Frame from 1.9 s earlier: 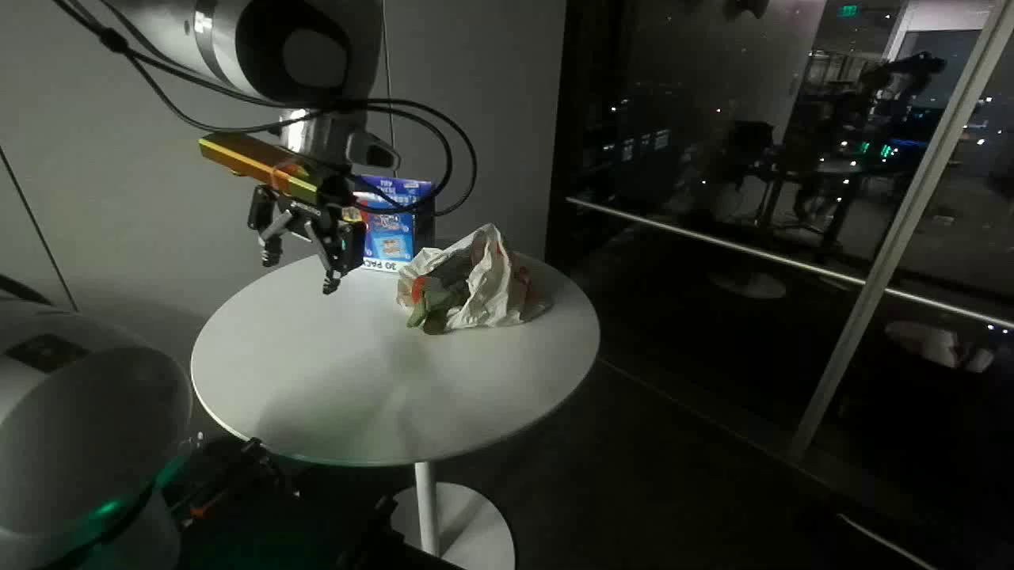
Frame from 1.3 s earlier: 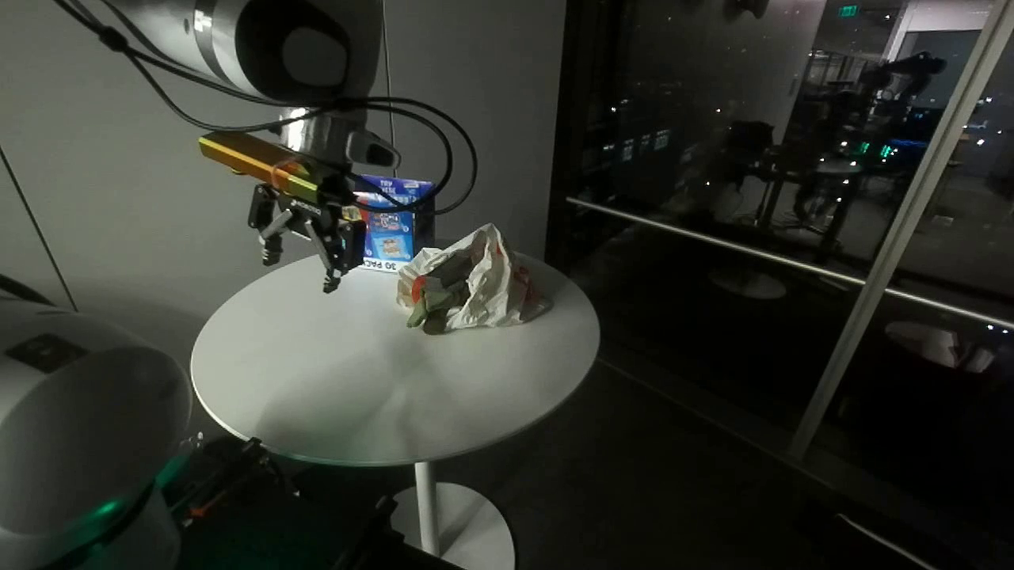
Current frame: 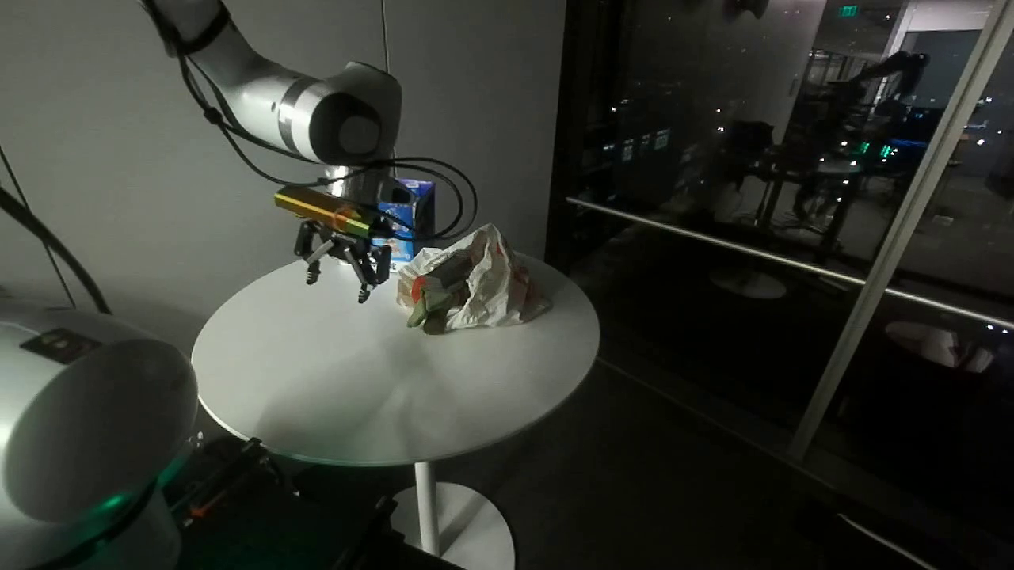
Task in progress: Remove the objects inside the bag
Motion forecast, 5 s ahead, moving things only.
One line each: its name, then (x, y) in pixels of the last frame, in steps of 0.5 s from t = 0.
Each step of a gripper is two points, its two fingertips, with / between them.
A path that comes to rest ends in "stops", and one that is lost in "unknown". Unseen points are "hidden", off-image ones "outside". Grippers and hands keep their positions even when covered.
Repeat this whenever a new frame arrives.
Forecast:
dark gray block: (452, 271) (452, 271) (452, 271) (451, 270) (446, 266) (441, 262) (384, 254) (328, 269) (317, 293) (317, 320) (315, 323)
gripper: (364, 301)/(317, 285) (426, 279)/(385, 276) (453, 269)/(416, 269) (466, 272)/(430, 272) (463, 280)/(440, 281) (454, 264)/(432, 269) (401, 258)/(373, 263) (342, 278)/(312, 280) (334, 294)/(307, 296) (337, 309)/(302, 310) (354, 285)/(313, 281)

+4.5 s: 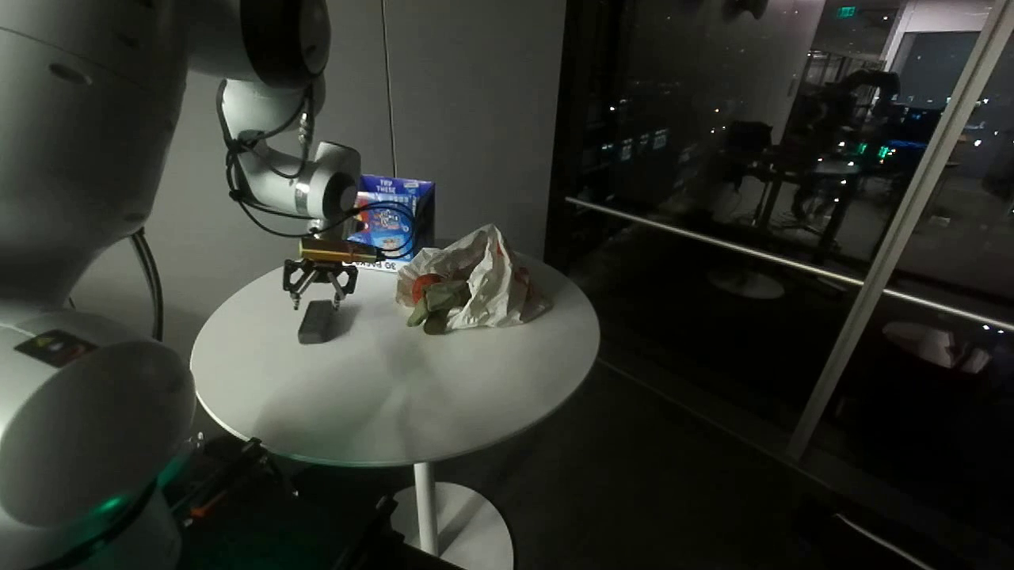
orange plush vegetable with green leaves: (437, 298) (437, 298) (437, 298) (437, 298) (439, 296) (443, 294) (431, 289) (405, 281) (366, 279) (346, 284) (341, 292)
gripper: (335, 309)/(299, 309) (359, 283)/(318, 279) (383, 278)/(343, 277) (419, 277)/(384, 287) (442, 283)/(409, 295) (447, 292)/(424, 301) (440, 295)/(431, 298) (411, 281)/(404, 282) (356, 268)/(348, 270) (325, 286)/(314, 288) (342, 272)/(311, 273)

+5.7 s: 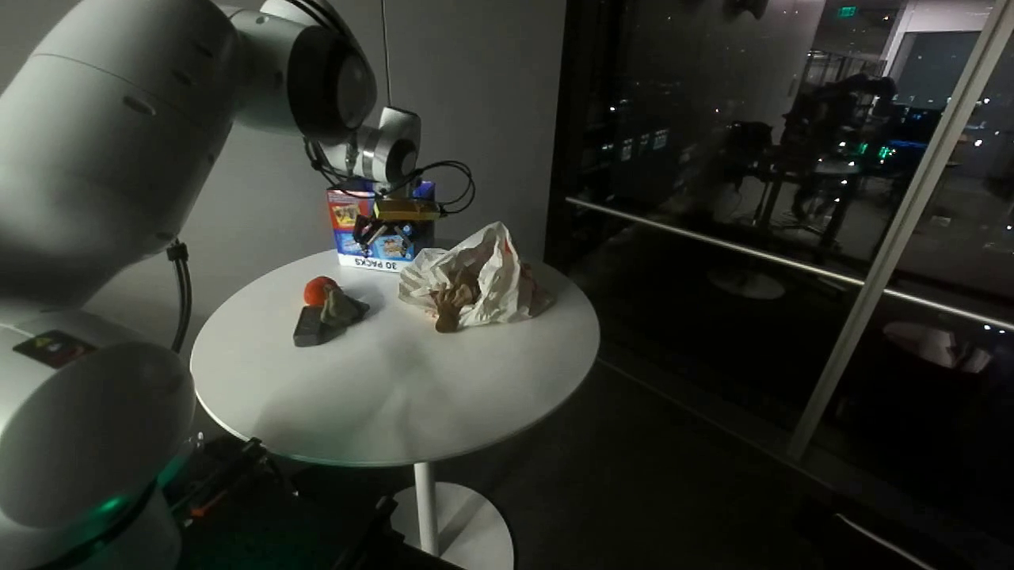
brown plush animal: (453, 302) (453, 302) (453, 302) (453, 302) (453, 302) (452, 302) (451, 296) (433, 282) (387, 271) (326, 266) (301, 276)
gripper: (403, 256)/(369, 258) (443, 258)/(406, 259) (466, 277)/(431, 276) (469, 290)/(435, 288) (476, 299)/(442, 298) (470, 302)/(450, 302) (465, 299)/(458, 299) (454, 280)/(447, 280) (383, 270)/(375, 270) (336, 262)/(327, 262) (314, 271)/(306, 270)

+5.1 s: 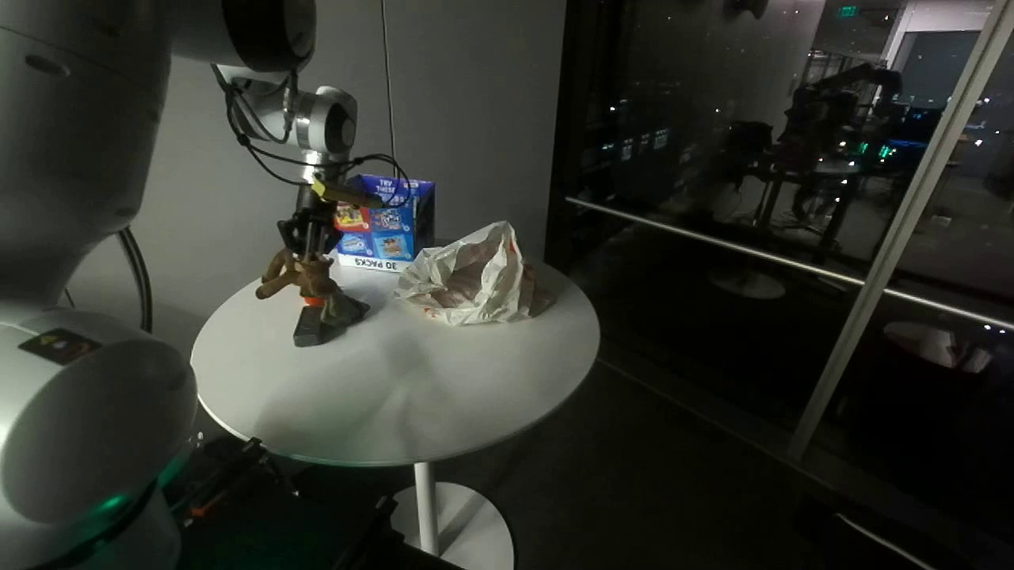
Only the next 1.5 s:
brown plush animal: (298, 277) (296, 304) (297, 316) (295, 317)
gripper: (310, 274)/(303, 273) (296, 291)/(277, 289) (332, 266)/(294, 261) (382, 245)/(343, 242)

